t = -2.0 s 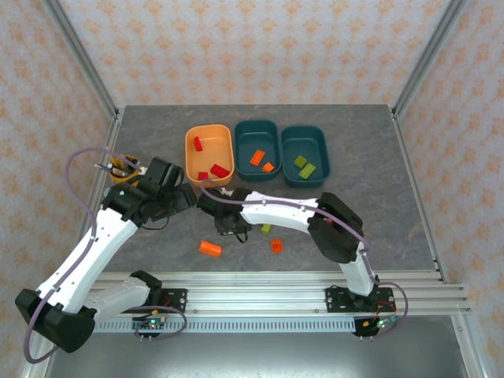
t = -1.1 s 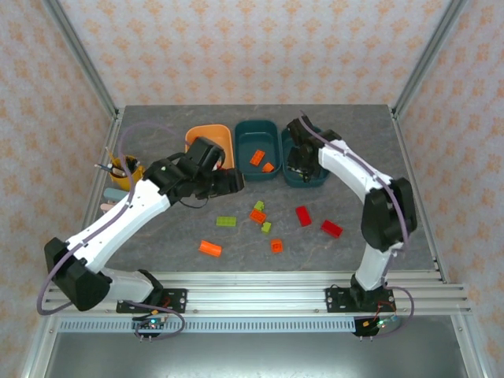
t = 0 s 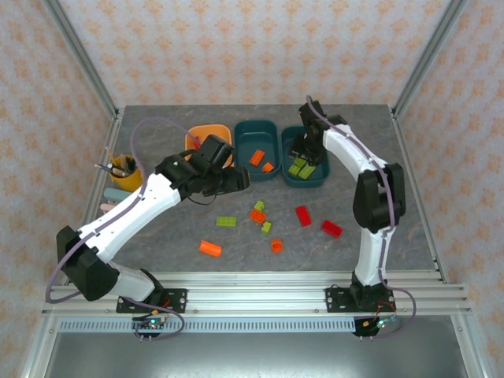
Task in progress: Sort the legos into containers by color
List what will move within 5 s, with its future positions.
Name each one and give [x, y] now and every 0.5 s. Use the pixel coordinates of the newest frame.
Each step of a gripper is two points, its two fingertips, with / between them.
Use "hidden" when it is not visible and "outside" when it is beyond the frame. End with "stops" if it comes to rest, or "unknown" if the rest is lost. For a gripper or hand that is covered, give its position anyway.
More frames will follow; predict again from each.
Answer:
long curved orange lego brick: [210, 249] [210, 249] [210, 249] [210, 249] [210, 249] [232, 192] [248, 165] [248, 163] [247, 168] stops
robot's left gripper: [222, 186]/[244, 181] [203, 199]/[225, 192] [187, 247]/[204, 232] [204, 257]/[215, 237] [208, 255]/[213, 246] [225, 195]/[231, 188] [246, 161]/[255, 159] [241, 163]/[249, 161] [241, 170]/[249, 168] [243, 164]/[254, 160] [239, 162]/[251, 156]
robot's right gripper: [293, 156]/[307, 161] [286, 166]/[302, 166] [258, 226]/[273, 213] [254, 235]/[269, 218] [254, 235]/[269, 219] [265, 195]/[287, 186] [286, 142]/[306, 149] [291, 141]/[307, 153] [294, 141]/[308, 155] [294, 141]/[308, 155] [296, 146]/[310, 159]

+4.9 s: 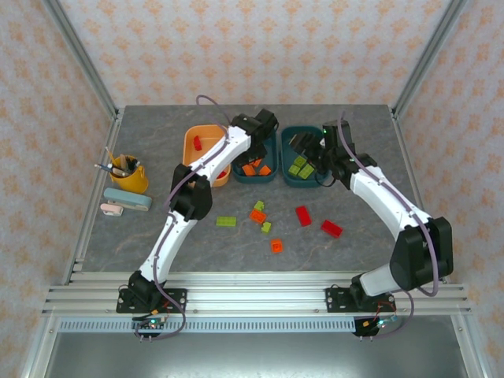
small green lego brick: [259, 206] [259, 206] [259, 206] [259, 206] [259, 206] hidden hidden hidden [303, 150] stops
robot's left gripper: [241, 163]/[252, 158] [240, 160]/[248, 156] [214, 153]/[231, 145] [180, 205]/[201, 197] [168, 226]/[189, 216] [167, 227]/[188, 218] [172, 225]/[193, 216] [207, 189]/[227, 180] [223, 178]/[243, 171] [223, 187]/[242, 177] [240, 216]/[256, 202]
robot's right gripper: [295, 144]/[309, 157] [298, 149]/[312, 161] [305, 162]/[323, 170] [283, 190]/[302, 193] [259, 196]/[274, 201] [255, 202]/[265, 207] [265, 197]/[270, 199] [304, 139]/[310, 141] [302, 146]/[310, 149] [298, 129]/[311, 133] [288, 176]/[305, 177]

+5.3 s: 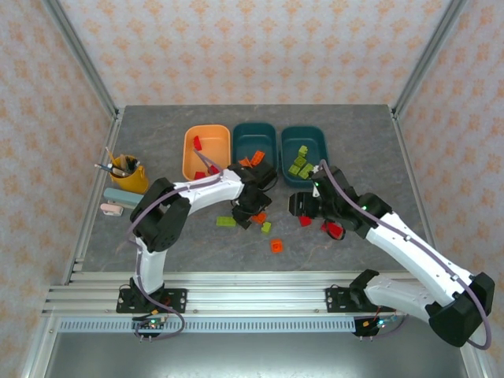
orange rectangular lego brick: [257, 216] [259, 214] [257, 153] [249, 146] [247, 152] stops
long green lego brick: [226, 221] [226, 221] [226, 221] [226, 221] [226, 221] [226, 221] [226, 221] [226, 221] [226, 221] hidden [240, 213]
robot's left gripper: [249, 224]/[262, 210] [256, 218]/[261, 212] [253, 152]/[260, 147] [242, 150]/[249, 147] [242, 152]/[250, 149] [238, 154]/[252, 148] [209, 139]/[228, 126] [156, 226]/[180, 211] [151, 237]/[175, 222] [155, 236]/[178, 221] [159, 233]/[182, 218]
robot's right gripper: [293, 203]/[310, 204] [293, 204]/[310, 205] [290, 184]/[307, 186] [287, 162]/[302, 169] [285, 160]/[299, 167] [285, 164]/[300, 170] [248, 203]/[263, 193] [226, 220]/[237, 205] [223, 228]/[232, 213] [235, 220]/[242, 212] [238, 218]/[247, 211]

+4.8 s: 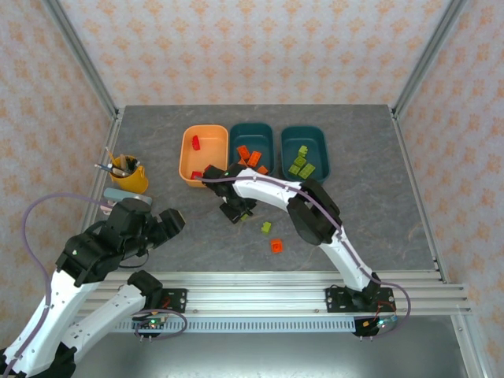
long green lego brick: [240, 213] [240, 213] [242, 210] [263, 183] [284, 155] [289, 149] stops
robot's left gripper: [157, 235]/[180, 220] [161, 233]/[183, 218] [165, 231]/[187, 217] [173, 225]/[196, 212] [214, 191]/[239, 182] [248, 159]/[272, 152] [253, 161]/[278, 154] [253, 196]/[278, 193] [265, 220]/[290, 216] [290, 214]/[310, 209] [293, 219]/[306, 216]
robot's right gripper: [238, 218]/[247, 210] [238, 218]/[246, 212] [239, 217]/[246, 212] [243, 198]/[250, 194] [287, 155]/[294, 156] [288, 148]/[295, 150] [286, 145]/[298, 148] [305, 149]/[321, 153] [325, 203]/[340, 209] [337, 210]/[352, 218] [338, 208]/[354, 216]

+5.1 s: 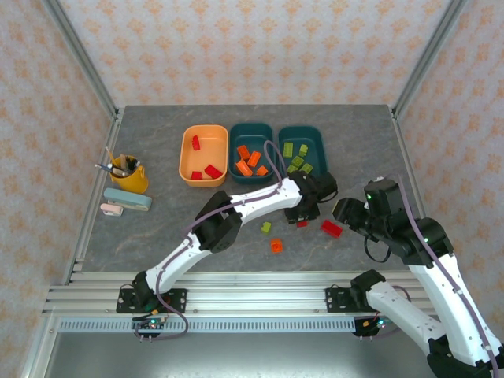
red lego brick: [302, 217] [278, 196] [233, 162] [206, 162] [196, 162] [194, 165] hidden [194, 165] [194, 165] hidden hidden
small green lego brick: [266, 228] [266, 228] [266, 228] [266, 228] [266, 228] [266, 228] [266, 228] [266, 228] [272, 219] [299, 172] hidden
robot's left gripper: [294, 219]/[304, 217] [287, 203]/[295, 202] [214, 157]/[223, 155] [194, 160]/[202, 159] [191, 161]/[198, 161] [187, 156]/[204, 155] [201, 182]/[224, 178] [189, 226]/[210, 220] [193, 227]/[213, 220] [223, 186]/[241, 178] [241, 174]/[259, 165]
robot's right gripper: [338, 208]/[354, 216] [330, 202]/[345, 208] [266, 183]/[282, 184] [241, 167]/[256, 168] [243, 167]/[259, 169] [261, 191]/[277, 194] [263, 214]/[278, 220] [260, 225]/[270, 230] [269, 216]/[274, 219] [306, 160]/[311, 161] [309, 154]/[313, 155]

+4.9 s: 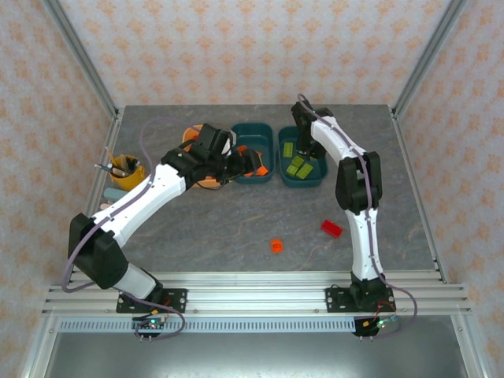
red lego brick: [332, 228] [332, 228] [332, 228] [332, 228] [332, 228] [327, 226] [322, 223] [310, 216] [267, 187] [225, 159] [208, 152]
robot's left gripper: [240, 173]/[258, 164] [243, 175]/[261, 167] [267, 188]/[286, 180] [297, 223]/[316, 211] [323, 235]/[338, 219] [327, 235]/[337, 220] [327, 232]/[332, 225] [303, 213]/[310, 208] [229, 160]/[238, 155] [199, 149]/[207, 146] [204, 153]/[212, 151]
robot's right gripper: [311, 155]/[315, 156] [305, 154]/[317, 156] [325, 146]/[340, 151] [334, 198]/[354, 207] [346, 212]/[365, 223] [347, 220]/[366, 232] [346, 221]/[364, 233] [343, 204]/[360, 213] [295, 184]/[313, 187] [239, 165]/[257, 165] [240, 171]/[258, 171]

